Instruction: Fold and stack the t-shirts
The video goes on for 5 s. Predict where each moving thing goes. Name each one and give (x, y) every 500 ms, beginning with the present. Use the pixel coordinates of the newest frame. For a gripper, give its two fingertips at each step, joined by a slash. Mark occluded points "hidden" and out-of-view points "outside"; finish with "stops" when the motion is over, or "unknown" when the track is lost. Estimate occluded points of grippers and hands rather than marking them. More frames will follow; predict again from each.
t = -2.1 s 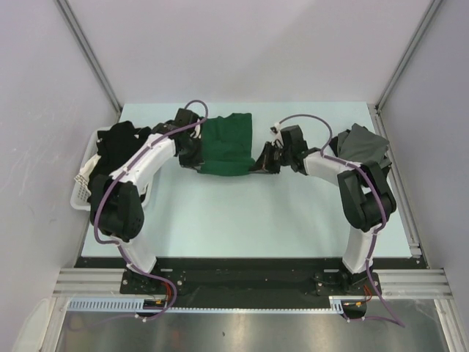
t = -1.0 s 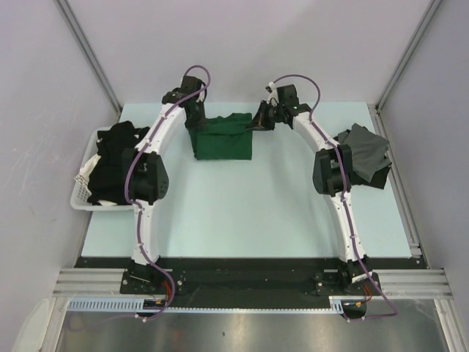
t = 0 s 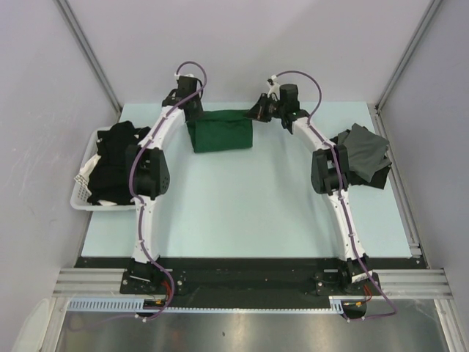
robot's left gripper: (197, 116)/(197, 116) (197, 117)/(197, 117) (198, 114)/(198, 114) (193, 115)/(194, 115) (180, 123)/(190, 119) (191, 120)/(201, 117) (196, 125)/(207, 122) (196, 127)/(207, 125) stops
robot's right gripper: (245, 117)/(245, 117) (244, 118)/(244, 118) (245, 112)/(245, 112) (244, 110)/(256, 113) (251, 115)/(264, 120) (251, 122)/(263, 128) (244, 132)/(258, 138) (244, 134)/(258, 140) (242, 131)/(252, 137) (245, 137)/(246, 138) (253, 153)/(254, 153)

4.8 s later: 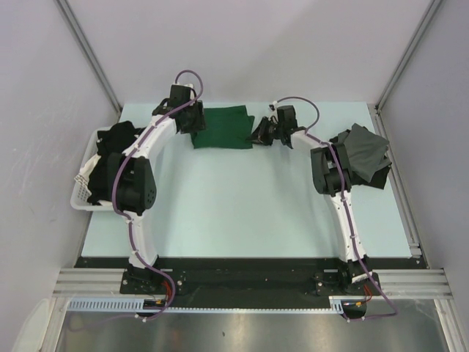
green t-shirt: (222, 128) (231, 144) (240, 160) (250, 176) stops
robot's left gripper: (195, 130)/(206, 128) (192, 125)/(203, 123) (189, 134)/(200, 132) (195, 139)/(206, 137) (206, 148)/(216, 146) (216, 144)/(226, 141) (218, 154)/(228, 152) (220, 157)/(230, 154) (224, 157)/(234, 154) (230, 157)/(238, 153) (228, 156)/(236, 152)
robot's right gripper: (246, 141)/(247, 142) (261, 165)/(262, 165) (265, 196)/(266, 197) (257, 198)/(279, 202) (269, 150)/(294, 150) (286, 131)/(314, 129) (287, 134)/(315, 132) (286, 132)/(313, 129) (283, 132)/(310, 128) (281, 133)/(307, 130) (278, 134)/(305, 130)

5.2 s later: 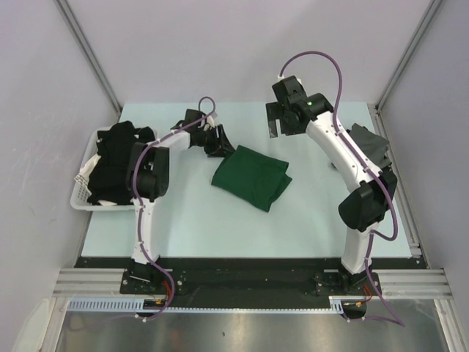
robot's left gripper: (226, 156)/(234, 152) (222, 155)/(230, 150) (227, 156)/(234, 151) (231, 157)/(237, 151) (233, 157)/(238, 150) (230, 157)/(235, 149) (229, 156)/(233, 149) (231, 157)/(235, 149) (235, 158)/(239, 150) stops
robot's right gripper: (278, 134)/(304, 130) (276, 136)/(302, 131) (275, 135)/(301, 131) (275, 135)/(301, 131) (274, 136)/(301, 131) (273, 137)/(299, 132) (271, 139)/(297, 134) (269, 139)/(295, 134) stops

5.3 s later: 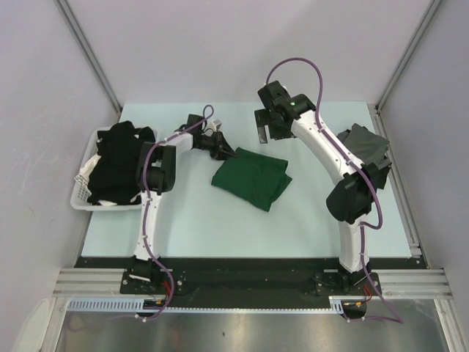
green t-shirt: (251, 177) (249, 175) (236, 168) (229, 166) (229, 166) (229, 166) (229, 167) (229, 167) (231, 167) (246, 162) (279, 151)
robot's left gripper: (238, 159)/(238, 158) (233, 156)/(233, 156) (215, 150)/(215, 150) (208, 150)/(208, 150) (208, 150)/(208, 150) (209, 148)/(209, 148) (208, 148)/(208, 148) (209, 148)/(209, 148) (210, 148)/(210, 148) (230, 143)/(230, 143) (275, 135)/(275, 135)
robot's right gripper: (268, 141)/(293, 136) (267, 139)/(292, 133) (273, 161)/(298, 163) (252, 173)/(276, 178) (253, 177)/(275, 181) (256, 188)/(275, 192) (250, 187)/(267, 191) (247, 185)/(260, 188) (254, 188)/(254, 188) (273, 177)/(273, 177) (304, 160)/(304, 160)

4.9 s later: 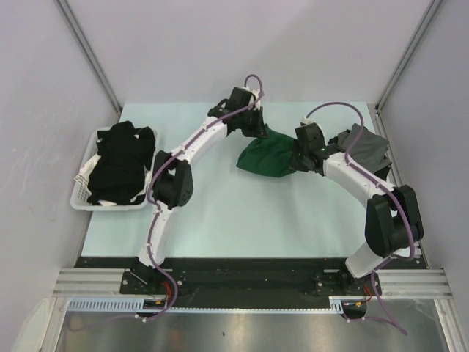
green t-shirt: (270, 153) (306, 142) (333, 139) (346, 144) (352, 148) (359, 153) (359, 152) (361, 152) stops
robot's left gripper: (267, 137)/(267, 137) (288, 121)/(288, 121) (313, 131)/(313, 131) (322, 132)/(322, 132) (329, 138)/(329, 138) (335, 144)/(335, 144) (335, 146)/(335, 146) (336, 149)/(336, 149) (332, 156)/(334, 155) (321, 153)/(327, 150) (320, 150)/(326, 147)
robot's right gripper: (293, 166)/(293, 166) (337, 150)/(337, 150) (372, 152)/(372, 152) (384, 150)/(384, 150) (398, 152)/(398, 152) (403, 158)/(403, 158) (401, 148)/(401, 148) (400, 151)/(400, 151) (399, 153)/(401, 154) (403, 152)/(407, 154) (384, 140)/(404, 147)

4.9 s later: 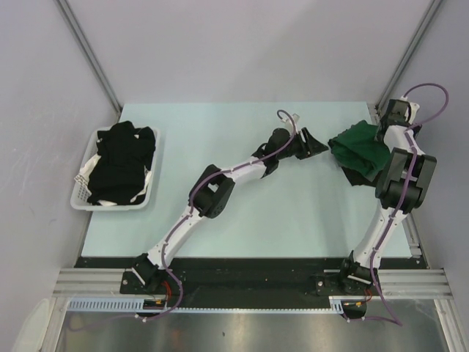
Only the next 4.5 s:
robot's left gripper: (320, 151)/(327, 148) (319, 149)/(325, 146) (315, 143)/(326, 138) (305, 137)/(316, 132) (301, 137)/(312, 133) (301, 138)/(312, 133) (306, 125)/(317, 121) (306, 127)/(316, 123) stops
robot's right gripper: (386, 142)/(406, 148) (371, 131)/(395, 138) (360, 144)/(384, 150) (352, 152)/(375, 161) (335, 162)/(358, 168) (351, 159)/(374, 168) (344, 143)/(367, 153) (356, 145)/(356, 145) (350, 165)/(350, 165) (351, 153)/(351, 153)

